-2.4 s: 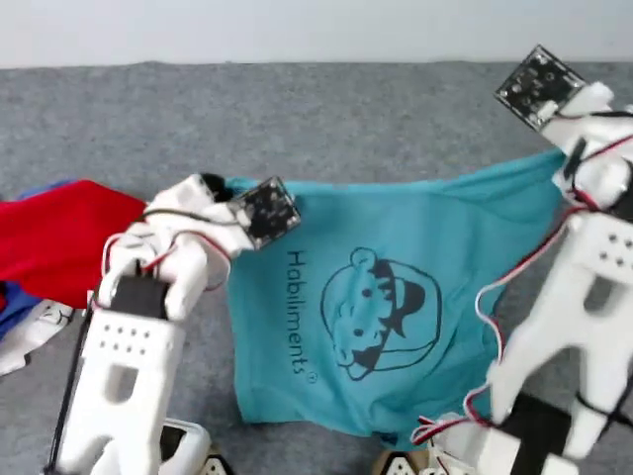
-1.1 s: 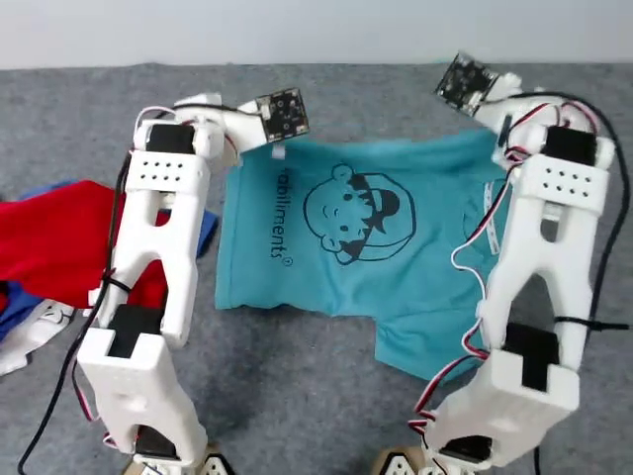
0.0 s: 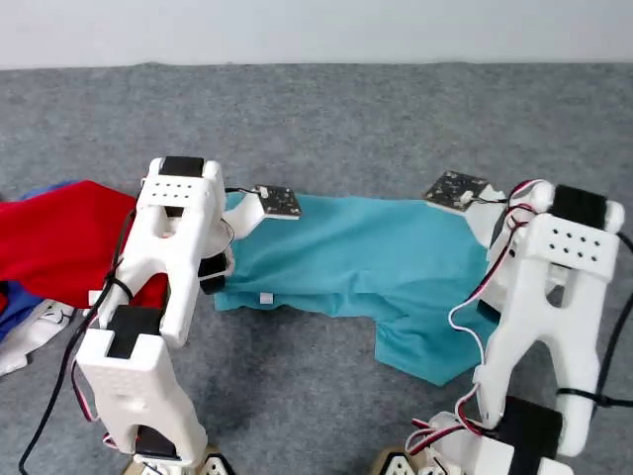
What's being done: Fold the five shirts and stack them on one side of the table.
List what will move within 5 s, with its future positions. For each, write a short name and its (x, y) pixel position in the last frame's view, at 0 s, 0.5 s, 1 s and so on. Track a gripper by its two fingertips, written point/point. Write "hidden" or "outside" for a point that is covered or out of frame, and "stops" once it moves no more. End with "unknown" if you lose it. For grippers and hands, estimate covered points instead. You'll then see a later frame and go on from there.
left gripper: (223, 289)/(223, 281) (218, 291)/(217, 264) (221, 276)/(203, 248) (232, 257)/(209, 234) (240, 236)/(215, 219) (272, 229)/(248, 211) (343, 260)/(323, 236) (396, 315)/(383, 285) (450, 371)/(443, 333) (454, 373)/(447, 338) (457, 375)/(451, 343)
right gripper: (490, 316)/(494, 308) (504, 323)/(514, 299) (513, 318)/(525, 292) (487, 284)/(507, 266) (467, 258)/(493, 247) (483, 262)/(512, 252) (505, 273)/(537, 266) (505, 287)/(538, 281) (504, 302)/(538, 296) stops

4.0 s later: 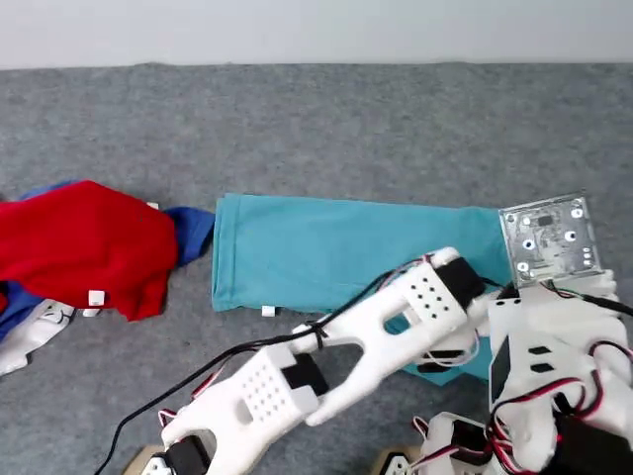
left gripper: (450, 371)/(443, 333) (454, 373)/(447, 338) (457, 375)/(451, 343) (459, 376)/(454, 350) (455, 370)/(452, 361) (455, 369)/(452, 361) (450, 334)/(446, 326) (436, 290)/(431, 283) (422, 276)/(417, 269) (417, 277)/(409, 264) (416, 284)/(404, 260)
right gripper: (504, 302)/(538, 296) (504, 301)/(538, 296) (504, 301)/(538, 295) (502, 301)/(535, 295) (491, 303)/(524, 294) stops

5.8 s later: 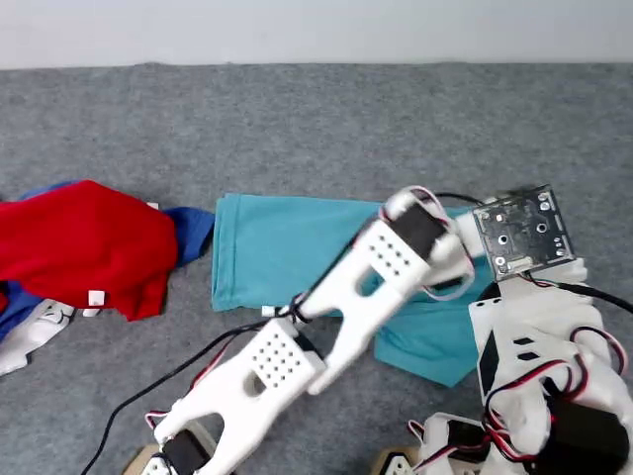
teal T-shirt: (384, 273) (384, 273) (384, 273) (382, 269) (373, 261) (367, 256) stops
left gripper: (441, 301)/(425, 271) (445, 348)/(435, 317) (448, 395)/(445, 363) (456, 369)/(452, 356) (442, 311)/(437, 304) (422, 280)/(417, 273) (418, 269)/(405, 250) (419, 281)/(405, 258) (411, 289)/(399, 265) (397, 272)/(383, 250) (409, 272)/(394, 250)

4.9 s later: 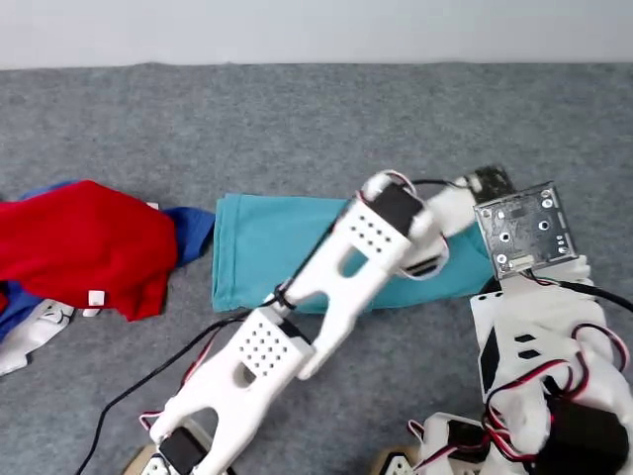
teal T-shirt: (363, 253) (363, 253) (363, 253) (363, 253) (363, 253) (363, 253) (363, 253) (363, 253) (370, 254) (393, 252) (423, 249)
left gripper: (418, 277)/(404, 254) (372, 253)/(353, 232) (283, 215)/(259, 202) (249, 224)/(218, 217) (250, 249)/(214, 246) (248, 251)/(210, 249) (244, 251)/(211, 249) (238, 256)/(219, 253) (255, 245)/(246, 241) (322, 221)/(315, 216) (410, 214)/(404, 209)
right gripper: (490, 296)/(523, 287) (490, 296)/(523, 287) (487, 301)/(521, 292) (485, 306)/(519, 297) (483, 310)/(517, 300) (483, 311)/(516, 301) (483, 311)/(516, 301) (483, 311)/(516, 301) (489, 310)/(522, 302) (498, 311)/(532, 305) (500, 311)/(533, 305)

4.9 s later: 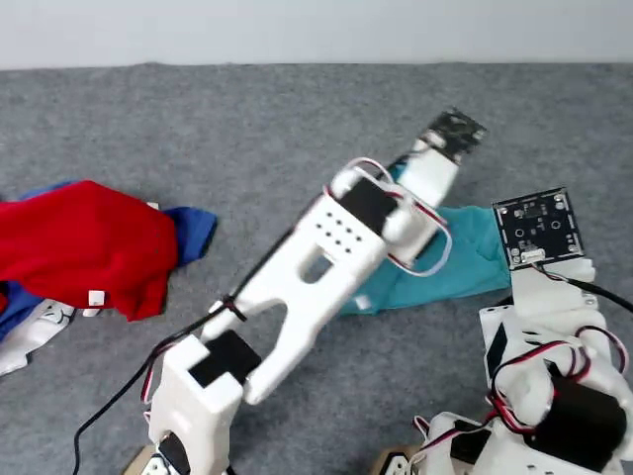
teal T-shirt: (420, 249) (433, 247) (436, 255) (435, 257) stops
left gripper: (400, 213)/(393, 208) (454, 219)/(447, 213) (486, 256)/(473, 243) (390, 199)/(369, 185) (298, 157)/(271, 145) (223, 154)/(192, 146) (195, 161)/(163, 154) stops
right gripper: (500, 311)/(533, 305) (500, 311)/(533, 305) (500, 311)/(533, 305) (485, 311)/(518, 303) (442, 293)/(473, 285) (394, 277)/(422, 268) (396, 281)/(422, 270) (422, 280)/(450, 269) (452, 296)/(480, 288) (471, 282)/(500, 278) (474, 263)/(503, 261)

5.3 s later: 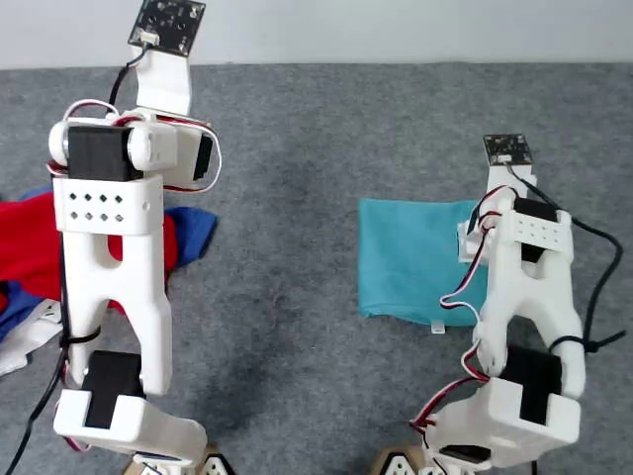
left gripper: (194, 161)/(162, 154) (194, 161)/(162, 154) (194, 161)/(162, 154) (194, 161)/(162, 154) (194, 161)/(162, 154) (188, 186)/(156, 179) (183, 212)/(149, 204) stops
right gripper: (472, 260)/(500, 258) (478, 263)/(506, 261) (482, 263)/(508, 261) (491, 257)/(514, 255) (505, 247)/(525, 245) (498, 244)/(519, 241) (485, 243)/(506, 239) (452, 249)/(474, 243) (426, 301)/(449, 294) (464, 274)/(486, 269) (475, 271)/(497, 267)

